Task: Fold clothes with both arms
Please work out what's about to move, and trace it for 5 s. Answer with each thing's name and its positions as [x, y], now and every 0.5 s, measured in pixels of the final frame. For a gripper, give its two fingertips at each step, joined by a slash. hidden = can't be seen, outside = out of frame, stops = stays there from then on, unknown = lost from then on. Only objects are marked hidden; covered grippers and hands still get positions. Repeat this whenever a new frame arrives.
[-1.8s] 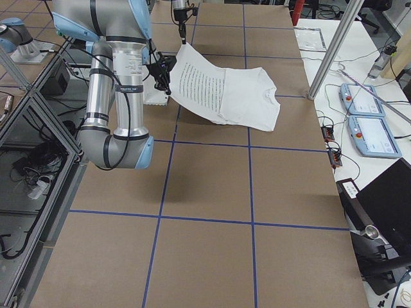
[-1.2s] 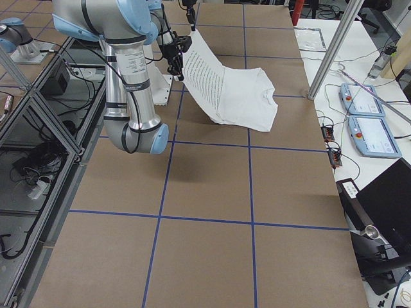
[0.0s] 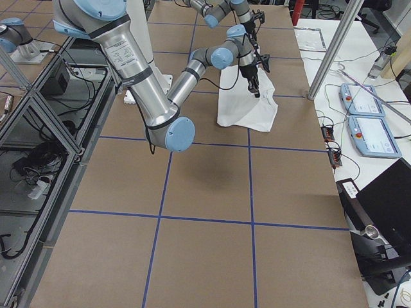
white printed T-shirt: [247, 98] [248, 99] [248, 99] [248, 99] [248, 99] [248, 99] [248, 99] [247, 95] [246, 86] [245, 76] [250, 74]
robot's left gripper: [256, 48]/[256, 49] [262, 61]/[262, 61] [256, 69]/[256, 69] [256, 68]/[255, 69] [249, 58]/[246, 64] [235, 63]/[232, 68] [229, 68]/[226, 73] [227, 72]/[226, 73] [226, 61]/[225, 61] [253, 47]/[253, 48] [274, 48]/[274, 50]
robot's right gripper: [257, 97]/[257, 97] [267, 112]/[267, 112] [265, 118]/[264, 118] [265, 116]/[264, 120] [262, 111]/[263, 121] [261, 111]/[262, 122] [261, 111]/[261, 122] [260, 112]/[261, 122] [259, 111]/[260, 122] [259, 109]/[260, 120] [257, 104]/[258, 115]

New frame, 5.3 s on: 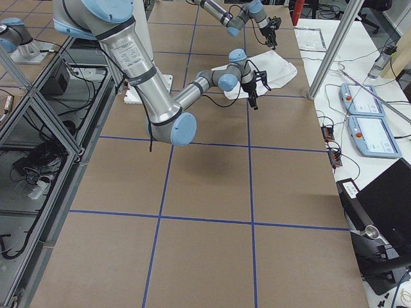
white printed T-shirt: [255, 74] [255, 74] [255, 74] [256, 74] [255, 76] [253, 82] [251, 89] [248, 90] [245, 91] [241, 92] [241, 92]
robot's left gripper: [275, 46]/[273, 51] [271, 42]/[268, 49] [269, 42]/[266, 49] stops
robot's right gripper: [256, 96]/[256, 107] [259, 83]/[257, 93] [258, 87]/[257, 95] [258, 91]/[257, 98] [258, 93]/[257, 95] [255, 95]/[255, 95] [237, 104]/[237, 104] [223, 104]/[223, 105] [224, 98]/[224, 105] [220, 86]/[220, 95] [207, 87]/[209, 93]

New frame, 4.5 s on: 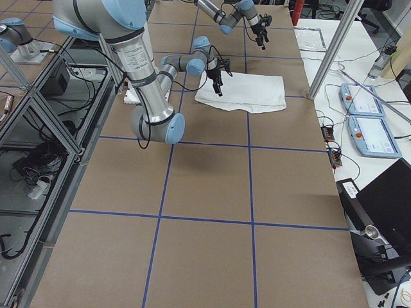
robot's right gripper: [221, 86]/[220, 95] [207, 87]/[209, 93] [201, 91]/[203, 94] [201, 92]/[203, 95] [201, 93]/[203, 96] [201, 93]/[203, 95] [201, 94]/[203, 96] [202, 94]/[202, 94] [199, 100]/[199, 100] [197, 104]/[198, 107] [212, 93]/[215, 100]

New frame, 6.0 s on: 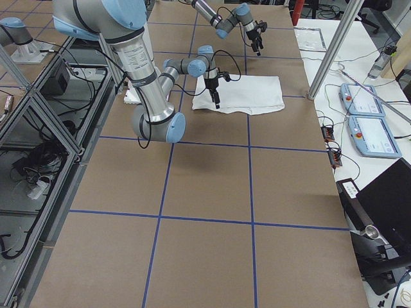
robot's right gripper: [214, 102]/[218, 108] [213, 106]/[217, 112] [221, 115]/[224, 121] [230, 115]/[234, 121] [241, 99]/[245, 106] [246, 102]/[251, 108] [248, 106]/[252, 112] [252, 107]/[257, 113] [255, 117]/[260, 123] [264, 127]/[270, 133] [256, 111]/[260, 121]

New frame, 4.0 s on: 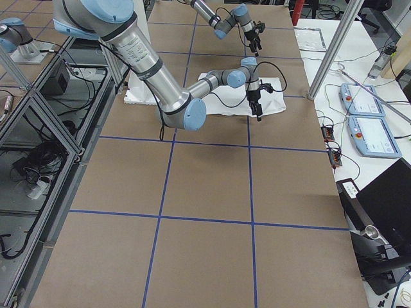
robot's left gripper: [260, 51]/[257, 57] [261, 50]/[257, 56] [257, 51]/[254, 55] [232, 56]/[229, 57] [208, 67]/[206, 67] [205, 75]/[204, 76] stops
robot's right gripper: [254, 115]/[259, 121] [264, 127]/[270, 134] [258, 112]/[262, 123] [234, 95]/[231, 109] [215, 92]/[211, 107] [213, 92]/[209, 107] [213, 93]/[209, 107] [213, 93]/[209, 107] [213, 96]/[208, 110] [212, 99]/[205, 110] [208, 97]/[201, 105]

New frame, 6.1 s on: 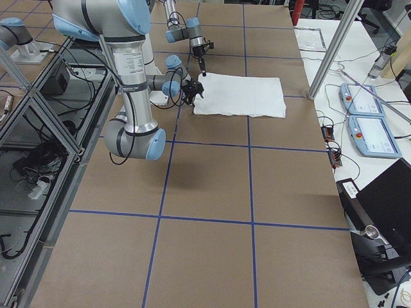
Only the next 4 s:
white printed T-shirt: [240, 96] [240, 96] [240, 96] [240, 95] [237, 94] [223, 89] [217, 87] [222, 88] [227, 90]
robot's left gripper: [205, 77]/[205, 77] [205, 77]/[205, 77] [205, 77]/[205, 77] [205, 77]/[205, 77] [203, 73]/[203, 73] [196, 56]/[196, 56] [193, 49]/[193, 49] [214, 53]/[214, 53] [233, 59]/[233, 59]
robot's right gripper: [202, 99]/[195, 106] [203, 99]/[195, 107] [203, 98]/[195, 105] [201, 100]/[200, 101] [201, 97]/[200, 97] [189, 80]/[188, 81] [192, 74]/[192, 74] [208, 74]/[208, 74] [224, 79]/[223, 80]

